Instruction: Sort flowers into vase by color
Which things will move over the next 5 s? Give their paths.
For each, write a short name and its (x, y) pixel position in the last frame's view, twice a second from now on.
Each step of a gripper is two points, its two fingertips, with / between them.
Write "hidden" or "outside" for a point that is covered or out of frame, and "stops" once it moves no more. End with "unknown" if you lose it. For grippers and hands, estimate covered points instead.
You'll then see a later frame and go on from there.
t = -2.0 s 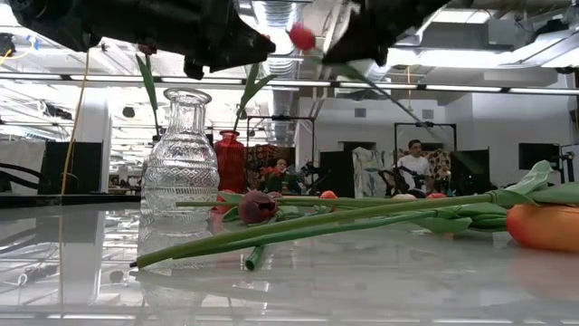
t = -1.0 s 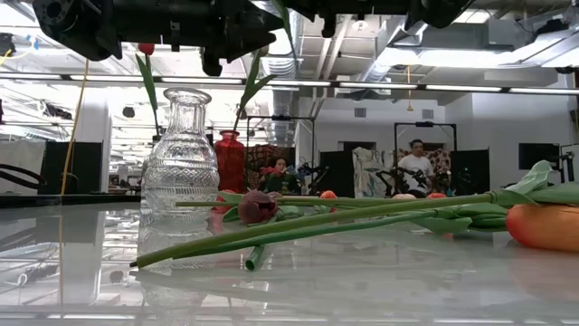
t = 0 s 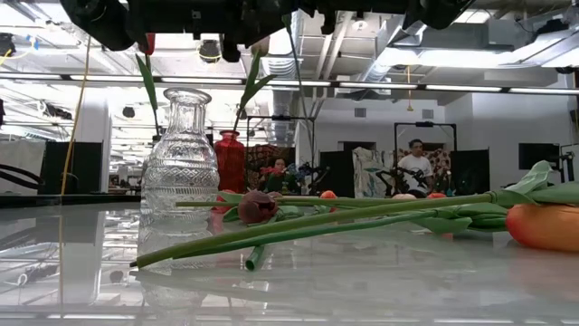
small red tulip: (294, 47) (296, 54) (277, 38) (259, 23) (228, 27) (197, 32) (171, 36) (177, 42) (176, 46) (179, 53) (182, 57)
robot's left gripper: (291, 18)/(297, 6) (291, 18)/(292, 17) (292, 18)/(292, 18) (264, 10)/(264, 10) outside outside outside outside (179, 30)/(179, 30) (185, 52)/(185, 52) (187, 58)/(187, 58)
robot's right gripper: outside outside outside outside outside/(301, 0) outside/(301, 3) outside/(301, 3) outside/(301, 5) outside/(302, 12) stops

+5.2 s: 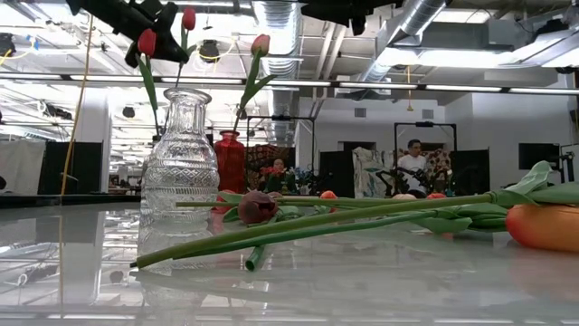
small red tulip: (182, 57) (180, 62) (183, 73) (189, 85) stops
robot's left gripper: (187, 59)/(187, 59) (184, 64)/(184, 64) (177, 64)/(181, 61) (161, 31)/(166, 27) outside outside outside outside (273, 24)/(271, 15) (296, 56)/(296, 49) (298, 54)/(297, 46)
robot's right gripper: outside/(302, 12) outside/(302, 11) outside/(302, 12) outside/(302, 11) outside/(302, 11) outside/(302, 11) (312, 28)/(315, 40) (320, 45)/(322, 55) (350, 79)/(351, 91) (367, 144)/(362, 147) (369, 195)/(363, 191)

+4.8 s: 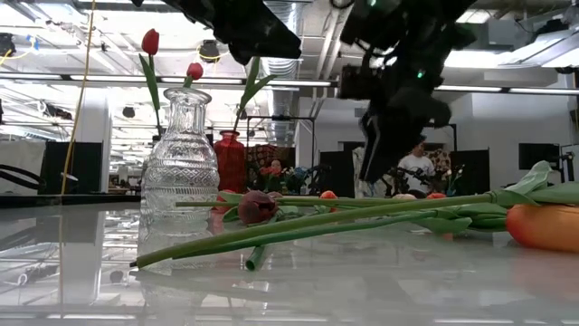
pink tulip: (321, 202) (321, 202) (323, 202) (342, 188) (360, 175) (369, 158) (339, 128) (309, 98) (286, 83) (273, 79) (270, 78)
robot's left gripper: (298, 54)/(297, 46) (297, 54)/(297, 47) (297, 54)/(297, 47) (297, 54)/(297, 47) (297, 54)/(297, 46) (297, 54)/(298, 44) (305, 49)/(309, 36) (304, 53)/(309, 42) (301, 60)/(307, 51) (296, 70)/(302, 61) (298, 66)/(299, 66)
robot's right gripper: (369, 181)/(363, 179) (369, 202)/(363, 198) (372, 215)/(368, 212) (378, 215)/(378, 215) (405, 188)/(403, 187) (400, 145)/(397, 144) (367, 103)/(365, 101) (340, 81)/(338, 79) (319, 65)/(317, 62) (315, 62)/(313, 59) (312, 60)/(310, 57)

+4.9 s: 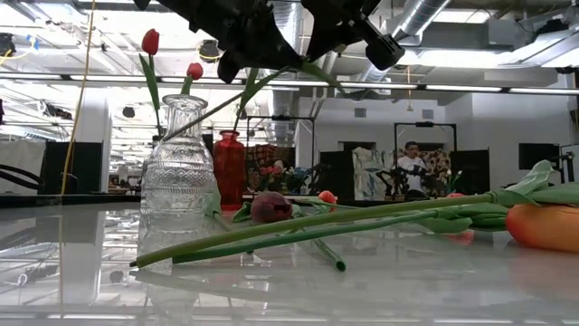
pink tulip: (270, 78) (271, 79) (272, 77) (275, 75) (283, 63) (291, 52) (259, 36) (234, 39) (231, 43) (231, 45) (234, 47)
robot's left gripper: (298, 67)/(300, 65) (299, 66)/(299, 66) (300, 64)/(300, 64) (302, 60)/(302, 60) (300, 68)/(300, 68) (309, 49)/(309, 49) outside outside outside (236, 7)/(236, 7) (241, 28)/(241, 28)
robot's right gripper: (312, 60)/(310, 57) (312, 60)/(310, 57) (313, 63)/(305, 53) (311, 61)/(304, 49) (325, 45)/(321, 34) (373, 6)/(374, 2) (415, 40)/(418, 38) (401, 76)/(406, 74) (379, 90)/(384, 88) (344, 101)/(349, 100) (339, 121)/(344, 118)

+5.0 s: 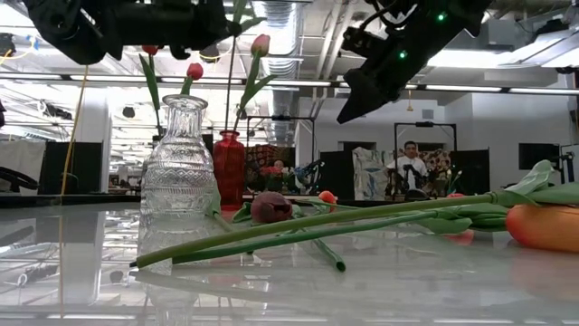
pink tulip: (234, 47) (235, 57) (236, 77) stops
robot's left gripper: (241, 28)/(241, 28) (242, 36)/(242, 36) (234, 51)/(243, 46) (216, 49)/(222, 44) (212, 63)/(216, 56) stops
robot's right gripper: (339, 121)/(344, 118) (339, 120)/(344, 118) (339, 120)/(344, 117) (339, 120)/(343, 118) (330, 122)/(334, 126) (352, 134)/(356, 141) (378, 135)/(381, 143) (395, 160)/(396, 167) (400, 216)/(402, 219) (385, 204)/(388, 209) (396, 211)/(399, 215)

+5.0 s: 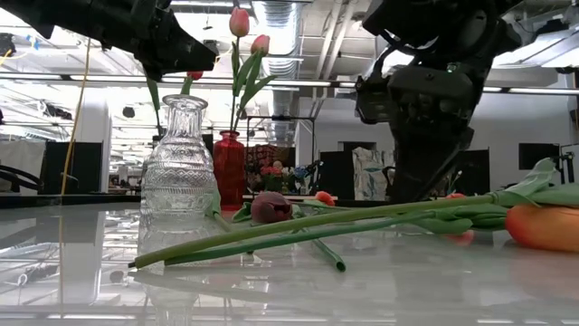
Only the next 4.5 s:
dark purple tulip: (272, 209) (272, 209) (272, 209) (271, 209) (268, 208) (268, 208) (268, 208) (268, 208) (261, 208) (254, 209)
maroon tulip with leafy stem: (432, 217) (433, 218) (434, 218) (433, 218) (429, 217) (428, 217) (428, 217) (428, 217) (421, 216) (406, 199)
robot's right gripper: (396, 211)/(399, 215) (400, 217)/(403, 221) (403, 224)/(406, 228) (403, 225)/(405, 227) (385, 211)/(385, 212) (386, 211)/(390, 216) (385, 210)/(394, 219) (394, 225)/(402, 231) (395, 233)/(398, 235) (375, 208)/(376, 210)

